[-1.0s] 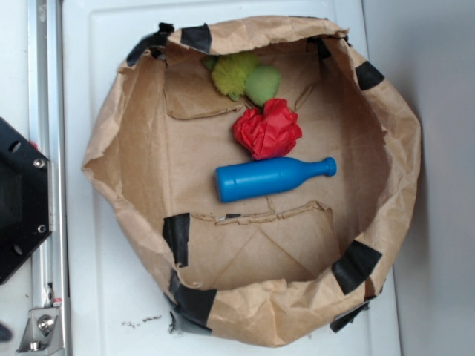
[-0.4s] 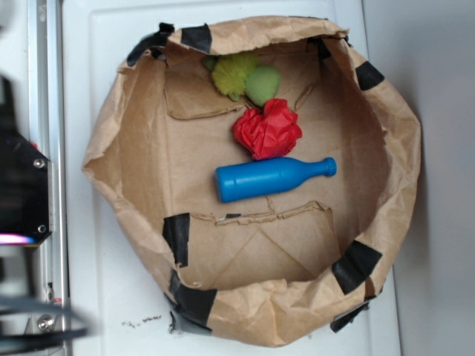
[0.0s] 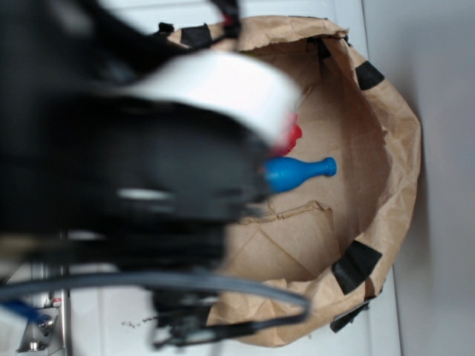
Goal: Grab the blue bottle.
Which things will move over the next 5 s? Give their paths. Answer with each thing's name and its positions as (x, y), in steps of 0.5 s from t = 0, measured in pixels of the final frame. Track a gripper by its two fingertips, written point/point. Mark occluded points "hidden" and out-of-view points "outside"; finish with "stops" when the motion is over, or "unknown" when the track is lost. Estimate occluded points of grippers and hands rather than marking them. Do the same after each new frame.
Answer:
blue plastic bottle: (270, 178) (270, 178) (270, 178) (270, 178) (268, 175) (265, 170) (263, 168) stops
black robot gripper: (189, 274)/(204, 111) (209, 253)/(222, 116) (228, 231)/(239, 121) (249, 231)/(259, 136) (250, 223)/(259, 133) (244, 210)/(254, 124) (247, 200)/(256, 117) (261, 195)/(268, 114) (275, 190)/(281, 111) (267, 191)/(273, 120) (255, 190)/(261, 133)

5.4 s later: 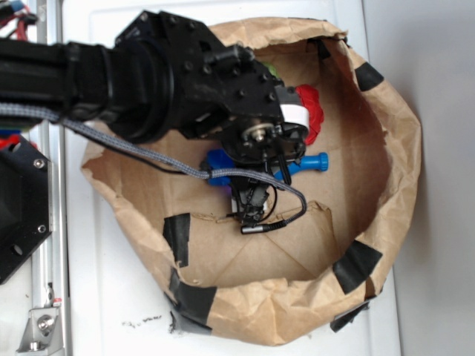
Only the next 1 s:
blue plastic bottle: (261, 165) (276, 139) (291, 113)
black robot gripper: (246, 189)/(251, 142) (258, 171)/(263, 115) (271, 152)/(276, 88)

